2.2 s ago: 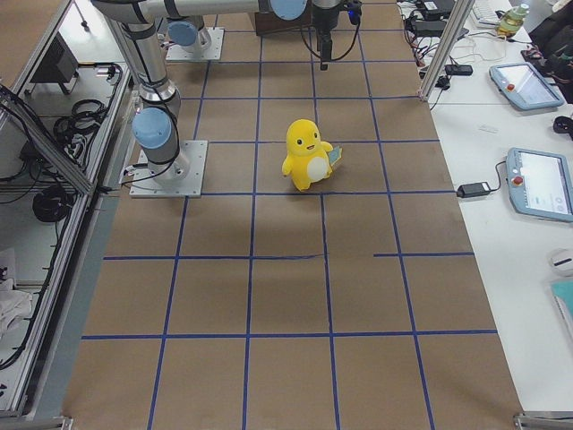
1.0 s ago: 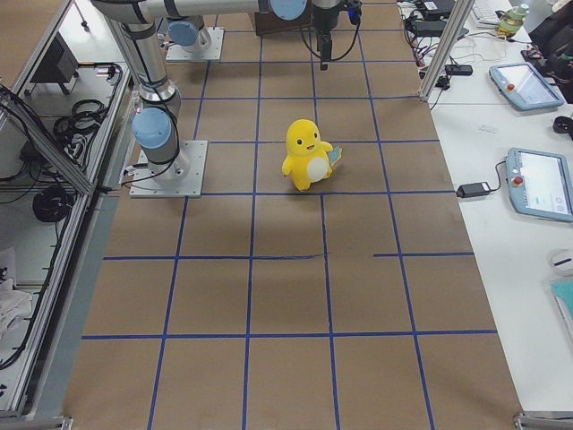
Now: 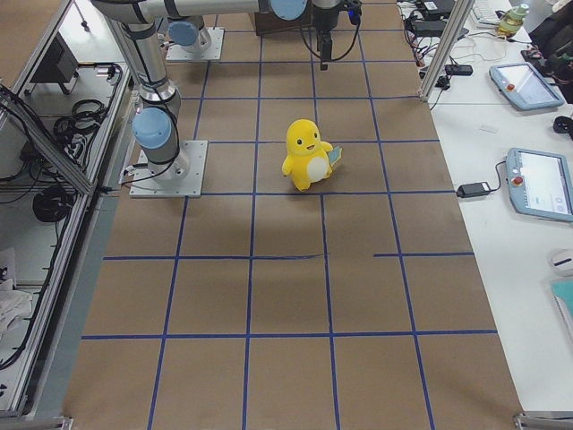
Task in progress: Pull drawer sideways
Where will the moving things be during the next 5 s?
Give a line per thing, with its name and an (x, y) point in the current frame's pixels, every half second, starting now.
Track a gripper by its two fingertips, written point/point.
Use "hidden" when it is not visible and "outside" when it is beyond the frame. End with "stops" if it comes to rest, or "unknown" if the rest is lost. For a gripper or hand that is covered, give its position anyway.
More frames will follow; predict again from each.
robot's left gripper: outside outside outside/(306, 5) outside/(307, 10) outside/(307, 8) outside/(304, 7) outside/(303, 9) outside/(302, 7) stops

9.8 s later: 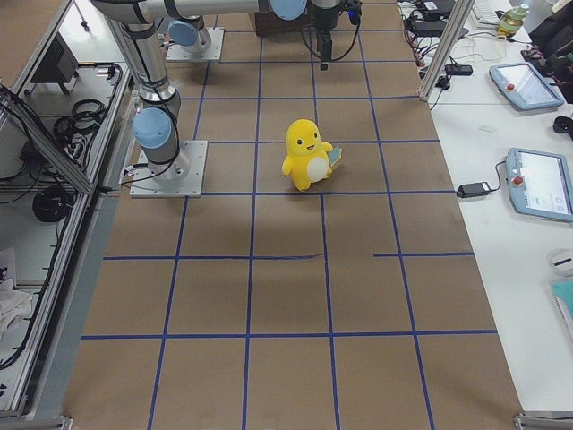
robot's left gripper: outside/(300, 1) outside/(300, 2) (300, 1)/(301, 5) (302, 4)/(303, 7) (303, 5)/(303, 8) (303, 4)/(303, 7) (303, 5)/(303, 9) (303, 6)/(304, 10) (304, 8)/(304, 12) (304, 10)/(305, 14) (305, 3)/(308, 20)

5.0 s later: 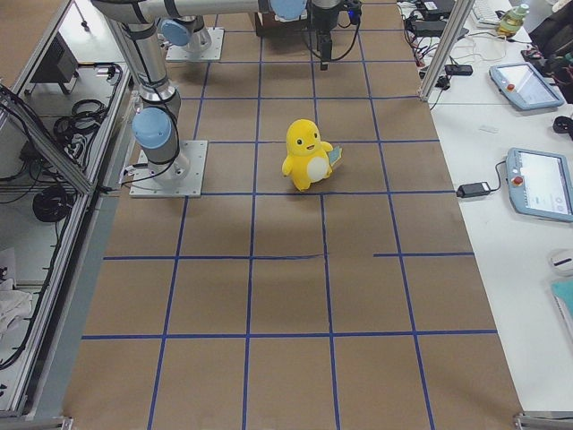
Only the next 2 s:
robot's left gripper: (305, 4)/(308, 20) outside/(316, 17) outside outside outside

